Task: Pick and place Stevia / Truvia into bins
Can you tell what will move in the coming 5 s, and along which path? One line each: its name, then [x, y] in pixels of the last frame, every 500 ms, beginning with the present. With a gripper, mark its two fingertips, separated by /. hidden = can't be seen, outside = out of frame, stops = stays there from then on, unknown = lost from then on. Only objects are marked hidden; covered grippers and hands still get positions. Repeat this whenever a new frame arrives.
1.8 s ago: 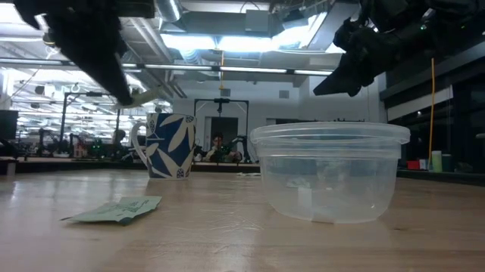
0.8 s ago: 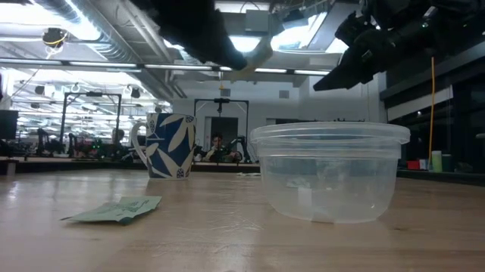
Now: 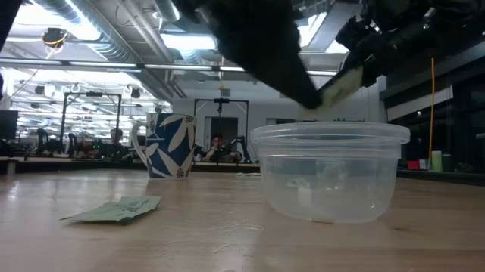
green sweetener packet: [333, 94] [329, 112] [332, 167] [330, 199] [330, 204] stops
robot's left gripper: [316, 104]/[316, 104] [303, 125]/[303, 125] [303, 126]/[302, 126] [298, 107]/[296, 104] [220, 77]/[220, 77] [169, 106]/[169, 106] [152, 127]/[152, 127] [153, 123]/[153, 123] [150, 119]/[150, 119] [150, 120]/[150, 120] [148, 123]/[148, 123]
robot's right gripper: [317, 97]/[317, 97] [317, 97]/[317, 98] [317, 97]/[317, 98] [317, 98]/[317, 98] [322, 96]/[322, 96] [321, 113]/[320, 113] [281, 95]/[281, 94] [259, 113]/[259, 112] [245, 128]/[246, 129] [244, 139]/[245, 140] [241, 159]/[242, 159]

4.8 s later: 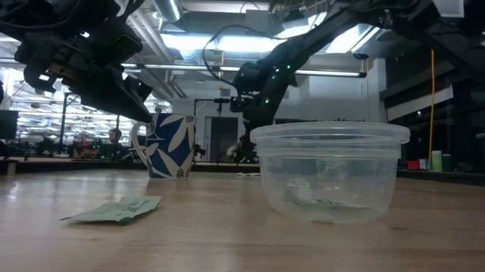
robot's left gripper: [150, 121]/[149, 121] [149, 124]/[149, 124] [154, 126]/[154, 126] [158, 126]/[157, 126] [160, 125]/[160, 125] [158, 126]/[158, 126] [155, 125]/[154, 125] [152, 124]/[152, 124] stops
robot's right gripper: [242, 155]/[243, 155] [235, 157]/[237, 157] [235, 150]/[238, 151] [236, 142]/[240, 144] [234, 150]/[238, 152] [233, 144]/[235, 145] [239, 151]/[238, 151] [243, 166]/[241, 166] [240, 168]/[238, 169] [240, 174]/[239, 175] [242, 177]/[243, 176]

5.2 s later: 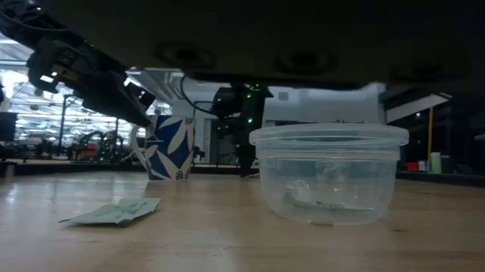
pale sweetener packet: [250, 176] [254, 176] [256, 176] [257, 172] [259, 160] [262, 144] [273, 118] [279, 115] [294, 122] [316, 127] [326, 141]
robot's left gripper: [148, 123]/[148, 123] [147, 123]/[147, 122] [148, 123]/[147, 122] [149, 123]/[149, 123] [150, 122]/[150, 122] [148, 121]/[148, 121] [149, 120]/[149, 120] [154, 122]/[154, 122] [154, 123]/[154, 122] [163, 117]/[163, 117] [163, 116]/[163, 116]
robot's right gripper: [244, 177]/[245, 177] [245, 177]/[245, 176] [245, 176]/[245, 175] [245, 175]/[245, 175] [247, 156]/[247, 156] [252, 148]/[252, 148] [264, 112]/[264, 112] [272, 109]/[272, 109] [292, 130]/[292, 130] [314, 120]/[314, 120] [315, 138]/[315, 138]

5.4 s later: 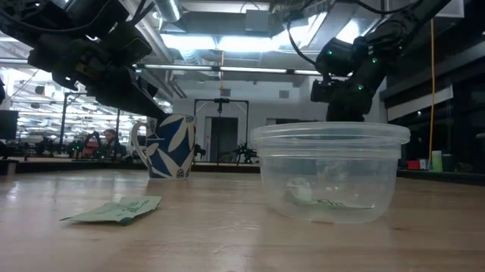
pale sweetener packet: [332, 156] [333, 162] [333, 171] stops
robot's left gripper: [163, 116]/[163, 116] [163, 116]/[163, 116] [163, 116]/[163, 116] [163, 116]/[163, 116] [163, 116]/[163, 116] [166, 112]/[166, 112] [155, 98]/[155, 98] [137, 78]/[137, 78] [140, 98]/[139, 98] [121, 127]/[118, 127] [128, 125]/[91, 124]
robot's right gripper: [320, 153]/[320, 153] [324, 156]/[324, 156] [325, 157]/[325, 157] [321, 152]/[321, 153] [313, 123]/[313, 124] [324, 98]/[324, 98] [321, 113]/[321, 113] [314, 99]/[314, 100] [327, 90]/[327, 90] [327, 100]/[327, 100] [327, 100]/[327, 100]

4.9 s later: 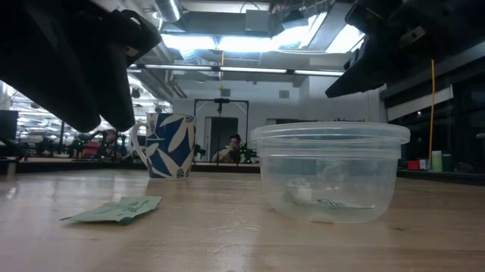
green sweetener packet: [117, 210] [117, 210] [120, 213] [112, 213] [93, 188] [89, 121] [157, 68] [238, 25] [291, 48] [323, 123] [330, 166]
robot's left gripper: [126, 126]/[95, 126] [129, 138]/[90, 141] [132, 205]/[98, 222] [99, 241]/[69, 254] [61, 248]/[57, 249] [89, 117]/[87, 117] [142, 68]/[141, 68] outside [305, 39]/[304, 39] [313, 118]/[313, 118] [324, 128]/[319, 128]

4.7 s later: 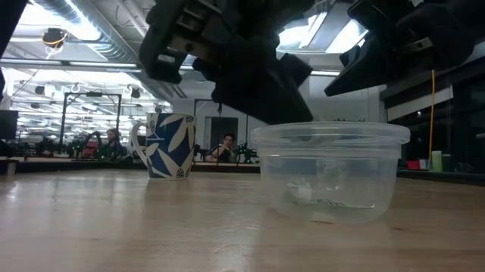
green sweetener packet: [322, 138] [337, 190] stops
robot's left gripper: [312, 134]/[310, 134] [327, 128]/[321, 129] [271, 59]/[270, 59] [212, 91]/[212, 91] [204, 87]/[204, 87] [202, 98]/[202, 98] [215, 73]/[215, 72] [216, 71]/[215, 71] [218, 67]/[217, 67] stops
robot's right gripper: [326, 98]/[326, 98] [326, 98]/[326, 99] [327, 99]/[326, 99] [329, 103]/[329, 103] [362, 127]/[362, 128] [448, 104]/[448, 104] outside outside outside outside outside

